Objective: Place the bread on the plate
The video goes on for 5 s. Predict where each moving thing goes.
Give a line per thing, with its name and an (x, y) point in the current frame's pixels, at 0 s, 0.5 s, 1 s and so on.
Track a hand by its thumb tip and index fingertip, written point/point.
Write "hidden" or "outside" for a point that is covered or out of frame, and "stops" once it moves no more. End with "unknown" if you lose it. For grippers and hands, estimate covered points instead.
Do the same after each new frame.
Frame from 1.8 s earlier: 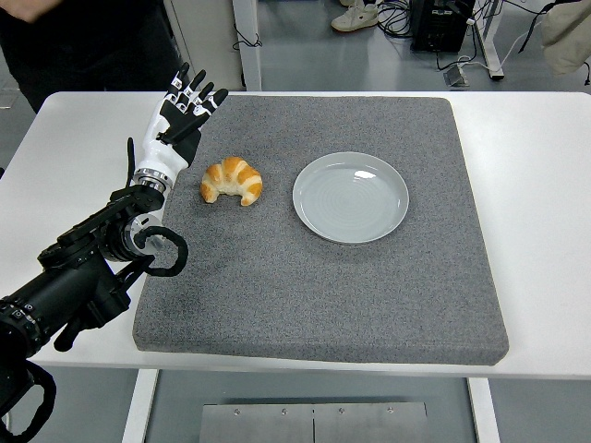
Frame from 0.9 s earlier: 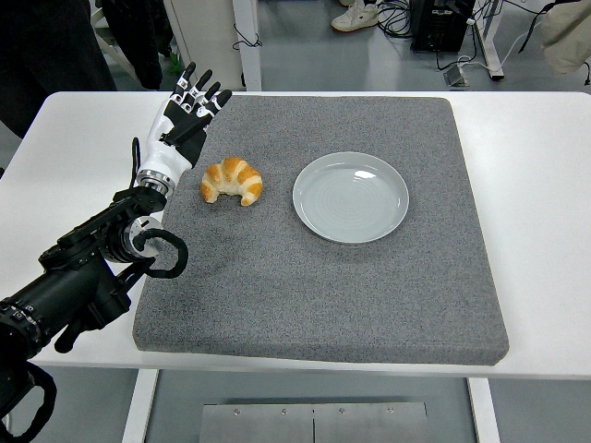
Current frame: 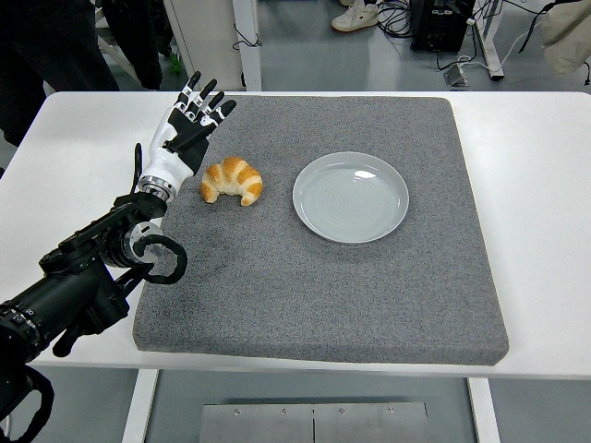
black and white robot hand: (234, 103)/(198, 74) (235, 103)/(199, 72) (245, 74)/(206, 33) (250, 63)/(215, 5) (232, 127)/(230, 41) (208, 177)/(227, 90) (205, 194)/(226, 113) (229, 194)/(245, 116) (243, 200)/(257, 123) (240, 206)/(254, 131) (240, 202)/(253, 143)

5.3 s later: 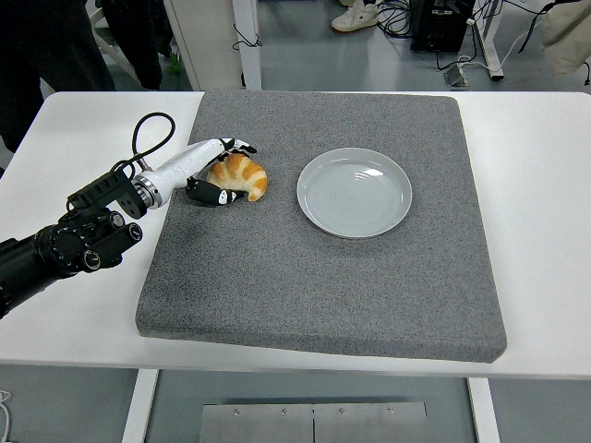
croissant: (237, 176) (237, 165) (234, 131) (230, 85) (251, 54) (315, 77) (359, 122) (336, 171) (325, 177) (317, 175) (316, 177)
black and white robot hand: (244, 195)/(255, 150) (241, 182)/(254, 147) (239, 148)/(252, 114) (236, 103)/(249, 67) (256, 73)/(272, 34) (317, 96)/(339, 59) (359, 139)/(385, 106) (336, 186)/(359, 156) (327, 192)/(348, 163) (319, 190)/(338, 160) (318, 193)/(337, 162)

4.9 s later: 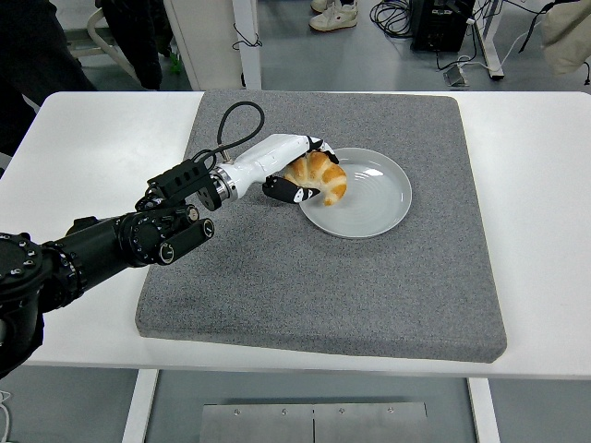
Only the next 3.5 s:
black and white robot hand: (319, 192)/(337, 162) (318, 196)/(338, 161) (317, 197)/(339, 143) (318, 198)/(337, 124) (327, 166)/(326, 84) (334, 119)/(312, 43) (313, 85)/(277, 27) (282, 84)/(243, 40)

